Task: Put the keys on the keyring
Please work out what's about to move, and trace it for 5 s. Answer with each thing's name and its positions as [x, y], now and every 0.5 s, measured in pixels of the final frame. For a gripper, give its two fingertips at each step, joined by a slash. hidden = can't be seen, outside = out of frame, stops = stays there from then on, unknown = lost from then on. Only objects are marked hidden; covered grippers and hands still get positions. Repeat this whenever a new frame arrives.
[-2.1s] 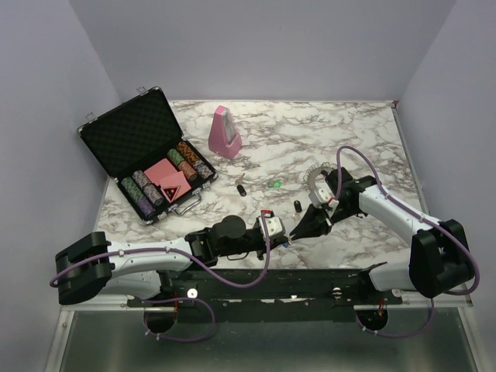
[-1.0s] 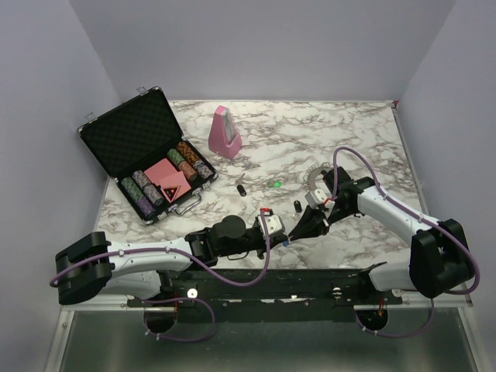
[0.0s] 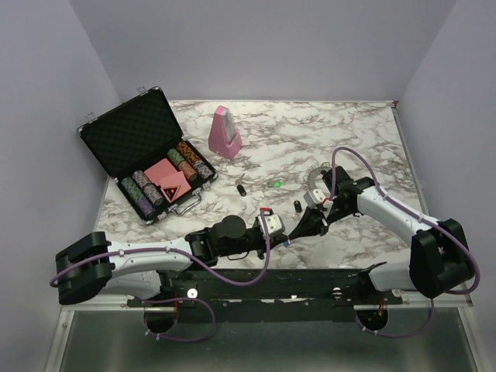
key with blue tag: [287, 244] [288, 245] [288, 246] [290, 246] [302, 213] [318, 184] [330, 173] [332, 172] [334, 172] [339, 172] [344, 172]
robot's left gripper: [288, 239]/[288, 239] [265, 229]/[273, 248] [279, 238]/[281, 246] [284, 240]/[286, 250] [265, 203]/[276, 218] [279, 172]/[293, 176] [295, 181]/[309, 181] [299, 195]/[309, 211] [290, 164]/[303, 179] [292, 173]/[306, 188] [307, 183]/[318, 192]
robot's right gripper: [289, 237]/[289, 237] [290, 237]/[290, 237] [292, 240]/[292, 240] [293, 241]/[293, 241] [303, 208]/[303, 208] [332, 169]/[332, 169] [338, 163]/[338, 163] [340, 164]/[340, 164] [343, 165]/[343, 165] [349, 164]/[349, 164] [352, 164]/[352, 164]

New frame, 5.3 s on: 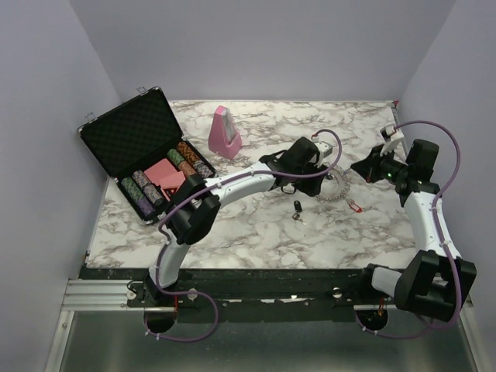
large metal keyring disc: [327, 182] [327, 182] [327, 182] [327, 182] [327, 182] [327, 182] [325, 184] [320, 192] [319, 197] stops
robot's left gripper: [308, 186]/[319, 192] [313, 187]/[319, 190] [312, 189]/[318, 191] [313, 189]/[318, 191] [313, 193]/[319, 195] [311, 194]/[315, 195] [313, 195]/[313, 195] [307, 206]/[307, 206] [309, 208]/[310, 208] [294, 188]/[311, 195] [302, 197]/[316, 202]

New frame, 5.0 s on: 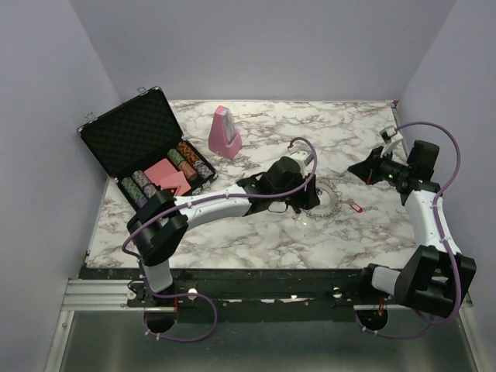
key with blue tag: [342, 174] [342, 174] [342, 175] [347, 177] [359, 183] [357, 185] [347, 178] [356, 175] [380, 187] [377, 203] [374, 191]
robot's left gripper: [305, 196]/[318, 200] [309, 200]/[315, 202] [310, 205]/[317, 206] [304, 208]/[311, 210] [251, 178]/[274, 188] [229, 187]/[251, 197] [230, 188]/[252, 198] [229, 188]/[251, 199] [225, 192]/[247, 202] stops
robot's right gripper: [350, 167]/[350, 167] [350, 168]/[350, 168] [350, 168]/[350, 168] [352, 170]/[352, 170] [371, 179]/[371, 179] [366, 177]/[366, 177] [349, 171]/[349, 171] [368, 162]/[368, 162] [387, 192]/[387, 192] [386, 198]/[386, 198] [380, 187]/[380, 187]

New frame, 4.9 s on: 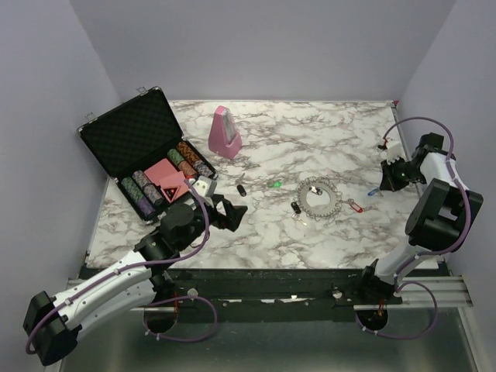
key with blue tag: [374, 192] [374, 186] [387, 200] [377, 194] [370, 186] [368, 180] [383, 213] [378, 216] [373, 211] [370, 203] [367, 196]
robot's right gripper: [381, 188]/[381, 188] [380, 183]/[380, 183] [392, 194]/[392, 194] [382, 197]/[382, 197] [372, 187]/[372, 187] [377, 177]/[377, 177] [387, 208]/[387, 208] [381, 214]/[381, 214] [373, 202]/[373, 202] [371, 193]/[371, 193] [369, 188]/[369, 188]

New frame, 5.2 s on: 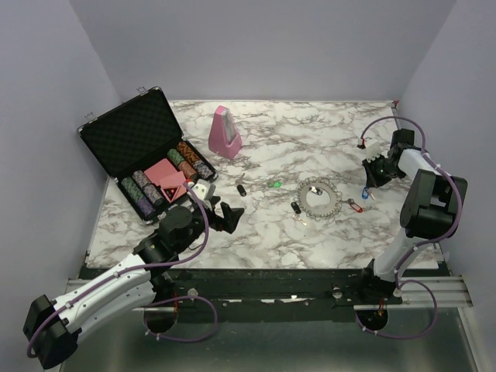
robot's left gripper: [221, 197]/[243, 208] [221, 197]/[243, 208] [221, 197]/[242, 208] [220, 196]/[241, 207] [220, 194]/[241, 204] [231, 200]/[250, 210] stops
robot's right gripper: [368, 186]/[368, 186] [368, 185]/[368, 185] [367, 186]/[368, 186] [365, 176]/[372, 172] [339, 184]/[344, 173] [304, 214]/[301, 200] [300, 212]/[298, 203] [301, 202]/[301, 197] [301, 203]/[302, 200] [302, 207]/[303, 203] [300, 210]/[301, 206]

